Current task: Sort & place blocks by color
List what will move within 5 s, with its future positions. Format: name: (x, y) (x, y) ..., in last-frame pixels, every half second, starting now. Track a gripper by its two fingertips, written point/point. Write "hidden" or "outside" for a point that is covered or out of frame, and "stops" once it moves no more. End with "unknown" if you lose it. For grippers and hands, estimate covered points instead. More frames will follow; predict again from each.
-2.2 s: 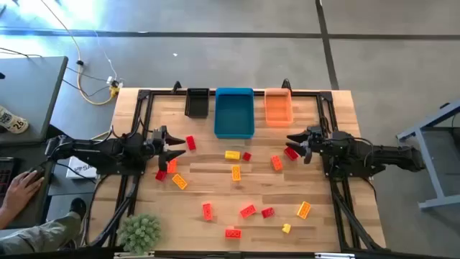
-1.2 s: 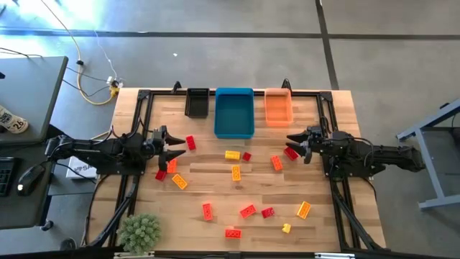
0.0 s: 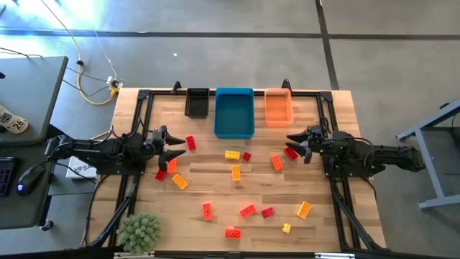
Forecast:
robot's right gripper: (286, 143)/(287, 137) (286, 143)/(287, 137) (286, 143)/(287, 137) (286, 143)/(287, 137) (286, 141)/(287, 137) (296, 122)/(296, 118) (309, 104)/(314, 99) (299, 126)/(307, 122) (291, 143)/(299, 137) (289, 152)/(297, 146) (287, 157)/(295, 150)

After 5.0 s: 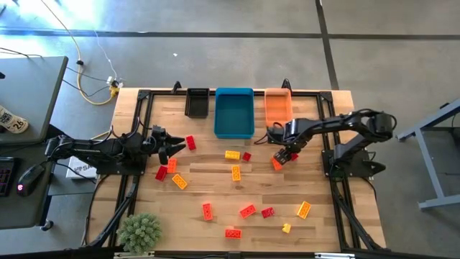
red brick: (290, 153) (290, 153) (284, 141) (277, 129) (272, 116) (278, 103) (279, 111) (276, 114) stops
robot's left gripper: (185, 141)/(186, 146) (185, 141)/(186, 146) (185, 141)/(186, 146) (185, 140)/(186, 147) (185, 140)/(186, 147) (185, 141)/(186, 146) (185, 142)/(186, 146) (183, 141)/(184, 145) (176, 141)/(178, 144) (174, 139)/(177, 141) (169, 142)/(173, 144)
robot's right gripper: (287, 156)/(295, 150) (286, 156)/(293, 149) (287, 154)/(291, 152) (273, 143)/(277, 140) (267, 109)/(272, 107) (276, 100)/(280, 99) (276, 109)/(281, 108) (275, 109)/(282, 106) (269, 100)/(276, 97) (264, 88)/(271, 84) (264, 88)/(271, 84)

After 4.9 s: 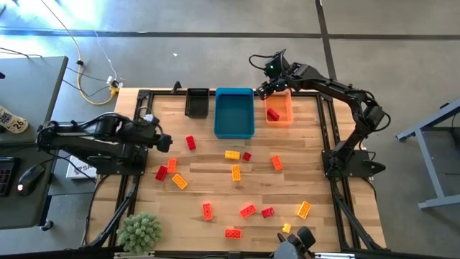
orange brick: (172, 165) (172, 165) (172, 165) (172, 165) (172, 165) (172, 165) (172, 165) (174, 164) (178, 163) hidden (193, 96)
robot's left gripper: (168, 141)/(173, 142) (172, 147)/(176, 148) (171, 150)/(177, 152) (165, 154)/(175, 156) (165, 158)/(174, 160) (167, 160)/(177, 162) (167, 163)/(176, 166) (171, 163)/(175, 165) (188, 153)/(192, 155) (200, 127)/(203, 128) (193, 100)/(197, 101)
robot's right gripper: (264, 88)/(271, 84) (264, 88)/(271, 84) (265, 89)/(272, 85) (265, 90)/(272, 85) (264, 92)/(271, 87) (263, 93)/(269, 89) (263, 94)/(269, 89) (264, 94)/(270, 89) (264, 94)/(270, 89) (259, 99)/(265, 95) (253, 101)/(259, 97)

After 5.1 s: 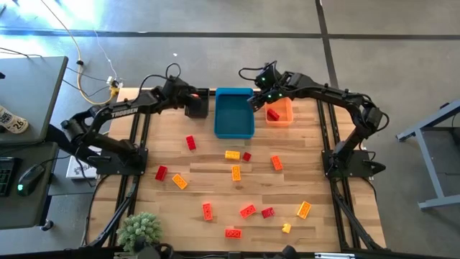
orange brick: (193, 96) (195, 99) hidden (198, 109) (197, 110) hidden hidden (197, 110) (197, 110) hidden hidden
robot's left gripper: (192, 98)/(196, 100) (194, 97)/(198, 99) (193, 96)/(199, 99) (194, 97)/(200, 99) (197, 96)/(202, 99) (204, 102)/(208, 105) (209, 113)/(213, 116) (211, 124)/(215, 127) (212, 127)/(216, 131) stops
robot's right gripper: (252, 102)/(258, 98) (252, 101)/(259, 98) (251, 103)/(257, 100) (246, 114)/(252, 110) (242, 135)/(248, 130) (246, 156)/(251, 151) (260, 179)/(266, 173) (273, 206)/(278, 199) (276, 210)/(284, 207) (283, 225)/(293, 224) (284, 229)/(294, 227)

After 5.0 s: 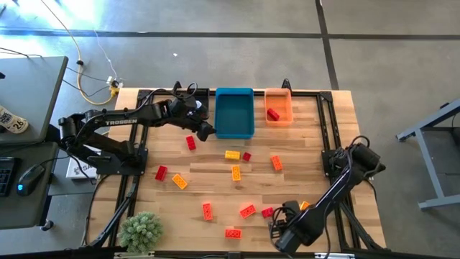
robot's left gripper: (213, 128)/(216, 132) (213, 129)/(216, 132) (213, 128)/(216, 133) (213, 128)/(216, 133) (212, 129)/(214, 135) (208, 131)/(211, 137) (202, 128)/(205, 134) (198, 129)/(203, 134) (182, 138)/(189, 141) (181, 139)/(189, 140) (184, 142)/(192, 141)
robot's right gripper: (284, 229)/(294, 227) (283, 227)/(292, 226) (280, 227)/(290, 227) (279, 227)/(282, 227) (261, 213)/(265, 213) (251, 174)/(254, 173) (239, 138)/(242, 136) (234, 117)/(236, 115) (240, 122)/(242, 119) (237, 121)/(239, 119) (236, 115)/(238, 111)

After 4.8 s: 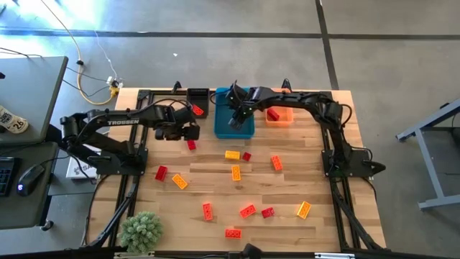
red brick: (190, 142) (190, 142) (190, 142) (190, 142) (191, 142) (198, 138) (200, 143) (201, 146) (201, 148) (202, 148) (204, 146)
robot's left gripper: (181, 139)/(188, 139) (187, 143)/(195, 142) (186, 145)/(193, 144) (186, 145)/(193, 145) (190, 144)/(192, 145) (195, 146)/(197, 148) (197, 150)/(198, 152) (196, 154)/(196, 156) (198, 154)/(198, 157) (198, 152)/(198, 155) (202, 152)/(202, 154)
robot's right gripper: (235, 118)/(237, 115) (237, 115)/(239, 109) (236, 115)/(238, 108) (235, 114)/(237, 108) (233, 120)/(236, 114) (223, 133)/(226, 129) (209, 145)/(210, 140) (206, 147)/(206, 139) stops

